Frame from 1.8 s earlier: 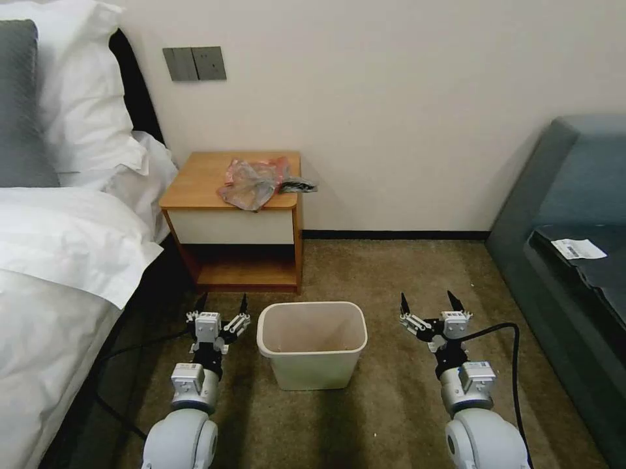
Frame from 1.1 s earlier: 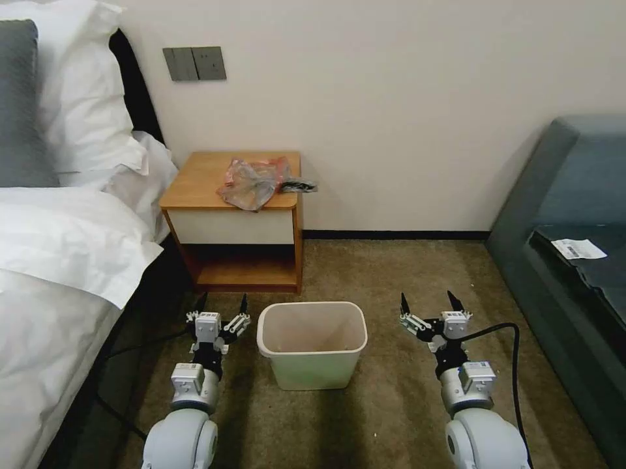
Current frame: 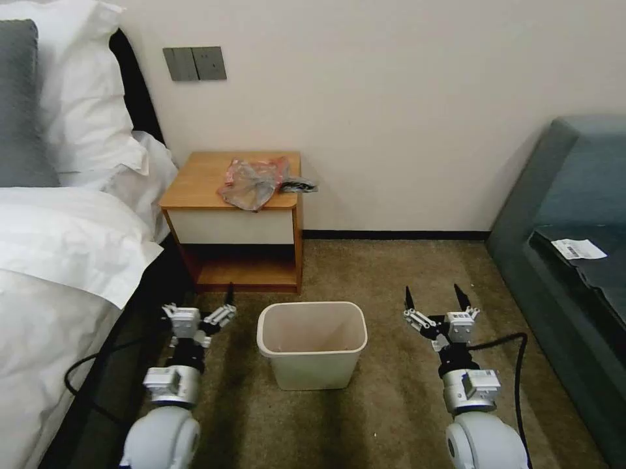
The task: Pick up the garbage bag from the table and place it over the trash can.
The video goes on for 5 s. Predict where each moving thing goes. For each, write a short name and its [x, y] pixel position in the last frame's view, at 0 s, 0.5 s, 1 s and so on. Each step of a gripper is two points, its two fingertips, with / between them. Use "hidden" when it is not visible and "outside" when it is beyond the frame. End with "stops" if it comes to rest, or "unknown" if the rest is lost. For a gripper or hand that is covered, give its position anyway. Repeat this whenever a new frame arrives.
robot's right gripper: [457, 287]/[409, 289] [460, 270]/[407, 274] [408, 232]/[364, 241] [374, 210]/[337, 225] [349, 191]/[318, 211] [332, 159]/[309, 187] [327, 170]/[306, 198] [322, 167]/[304, 196] [312, 171]/[301, 191] [306, 181]/[305, 184] [306, 182]/[306, 182]

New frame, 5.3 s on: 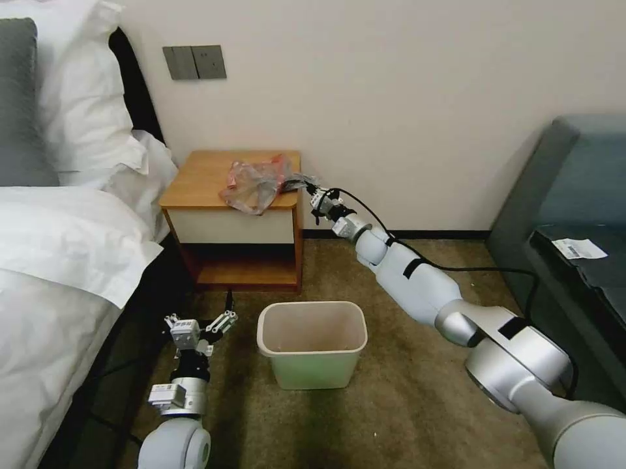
translucent garbage bag with red rim: [263, 186] [260, 205] [251, 249] [251, 295] [258, 323] [262, 334] [264, 342] [269, 364] [271, 365] [274, 365] [280, 363]
robot's left gripper: [185, 291]/[230, 288] [166, 284]/[212, 277] [161, 281]/[207, 271] [164, 283]/[209, 274] [167, 290]/[213, 281] [169, 293]/[214, 285] [179, 301]/[225, 296] [191, 296]/[235, 293] [193, 297]/[236, 294] [196, 300]/[239, 298] [199, 316]/[243, 313]
robot's right gripper: [305, 181]/[305, 181] [309, 206]/[309, 206] [297, 241]/[297, 241] [294, 293]/[294, 293] [308, 317]/[308, 317] [317, 318]/[315, 321] [329, 311]/[315, 333] [343, 296]/[322, 334] [343, 292]/[320, 329] [353, 293]/[333, 333] [364, 295]/[352, 340]

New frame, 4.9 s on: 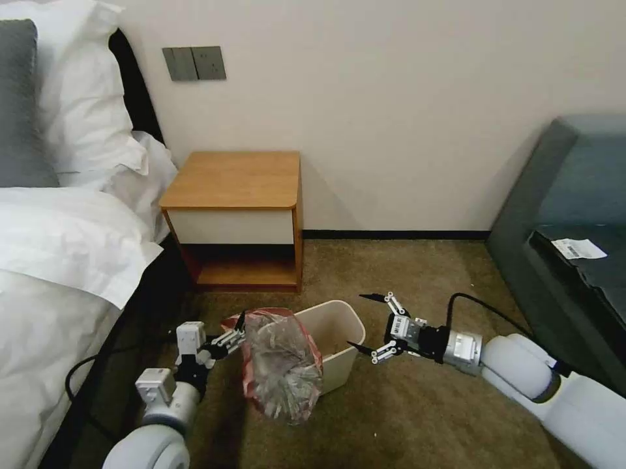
translucent garbage bag with red rim: [280, 363] [279, 363] [278, 363] [277, 363] [278, 362] [281, 365] [284, 367] [260, 324] [249, 312] stops
cream plastic trash can: [310, 350] [310, 350] [310, 350] [310, 350] [310, 350] [312, 357] [313, 364] [286, 308] [280, 298] [281, 294] [285, 294]
robot's left gripper: [200, 313]/[244, 311] [197, 327]/[247, 319] [228, 345]/[271, 337] [236, 357]/[274, 347] [242, 360]/[277, 351] [258, 357]/[275, 353] [265, 355]/[268, 354] [238, 311]/[240, 310] [227, 292]/[229, 291] [226, 285]/[228, 285] [228, 284]/[230, 284]
robot's right gripper: [363, 296]/[350, 341] [360, 276]/[342, 319] [356, 281]/[336, 325] [353, 286]/[333, 331] [351, 291]/[331, 337] [349, 293]/[329, 339] [350, 292]/[329, 339] [359, 253]/[324, 288] [332, 256]/[294, 283] [308, 278]/[271, 300] [303, 278]/[268, 292]

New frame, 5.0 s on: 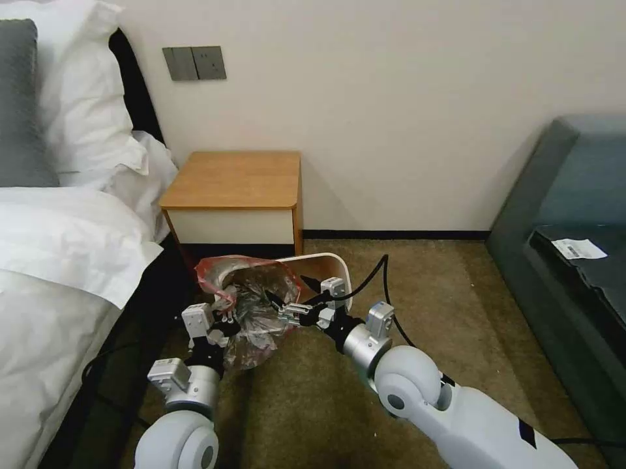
translucent garbage bag with red rim: [250, 307] [250, 306] [250, 306] [253, 308] [260, 301] [278, 290] [289, 282] [290, 278] [294, 278] [299, 278] [316, 281]
cream plastic trash can: [285, 294] [284, 294] [283, 295] [280, 301] [280, 301] [281, 299] [283, 290] [283, 280] [288, 278] [292, 277] [309, 281]
robot's left gripper: [228, 284]/[230, 284] [228, 284]/[231, 283] [228, 284]/[230, 284] [226, 292]/[229, 291] [225, 294]/[228, 293] [225, 289]/[228, 288] [226, 280]/[229, 279] [222, 272]/[225, 272] [222, 275]/[224, 274] [240, 281]/[242, 280] [256, 289]/[258, 288]
robot's right gripper: [303, 278]/[268, 292] [292, 280]/[276, 287] [284, 283]/[283, 283] [290, 271]/[290, 271] [307, 254]/[307, 254] [339, 239]/[339, 239] [360, 239]/[360, 239] [353, 257]/[353, 257] [346, 270]/[346, 270] [358, 257]/[358, 257] [368, 250]/[368, 250]

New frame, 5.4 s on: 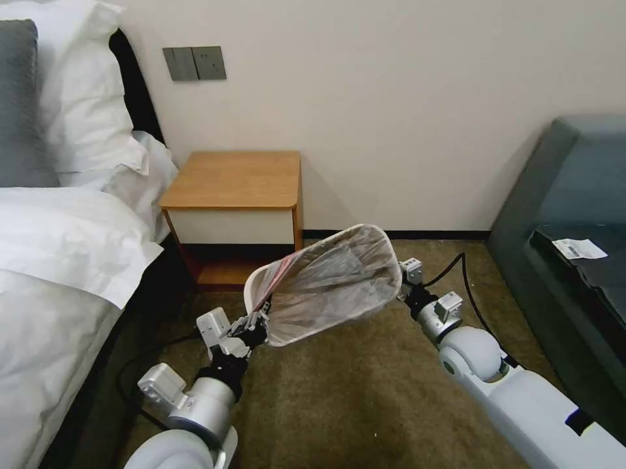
translucent garbage bag with red rim: [330, 283] [340, 286] [319, 286] [308, 287] [306, 286] [308, 291] [304, 295] [312, 309] [318, 311] stops
cream plastic trash can: [323, 285] [333, 288] [314, 290] [303, 291] [298, 292] [298, 296] [296, 299] [305, 311] [313, 314] stops
robot's left gripper: [269, 294]/[271, 293] [281, 298]/[285, 296] [255, 288]/[257, 287] [248, 287]/[251, 286] [241, 289]/[243, 289] [244, 285]/[246, 284] [239, 287]/[242, 286] [255, 292]/[257, 292] [263, 283]/[266, 283] stops
robot's right gripper: [373, 251]/[373, 251] [375, 252]/[375, 252] [383, 244]/[370, 251] [400, 242]/[369, 257] [407, 210]/[367, 233] [412, 226]/[376, 249] [402, 251]/[371, 267] [362, 229]/[336, 276] [329, 234]/[312, 283] [316, 238]/[305, 288] [303, 252]/[298, 279]

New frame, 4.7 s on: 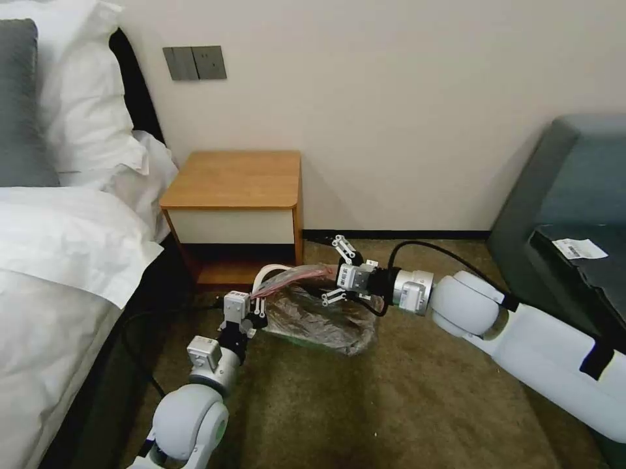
translucent garbage bag with red rim: [317, 308] [317, 309] [317, 310] [318, 309] [320, 307] [325, 299] [323, 292] [320, 287] [306, 292] [283, 296] [286, 299]
cream plastic trash can: [314, 310] [314, 311] [315, 313] [318, 315] [323, 317] [326, 307] [321, 300] [317, 297] [304, 300] [281, 300] [285, 303]
robot's left gripper: [264, 276]/[267, 277] [265, 278]/[268, 279] [266, 279]/[268, 280] [270, 282]/[272, 283] [274, 280]/[277, 281] [274, 270]/[277, 271] [264, 261]/[267, 262] [262, 264]/[264, 265] [249, 277]/[252, 277] [229, 288]/[232, 287] [234, 286]/[237, 286]
robot's right gripper: [309, 241]/[301, 284] [301, 257]/[297, 275] [294, 268]/[294, 269] [283, 252]/[283, 253] [275, 240]/[275, 240] [297, 233]/[297, 233] [313, 233]/[313, 233] [328, 226]/[322, 238] [360, 202]/[337, 229] [350, 218]/[321, 254] [322, 270]/[313, 288]

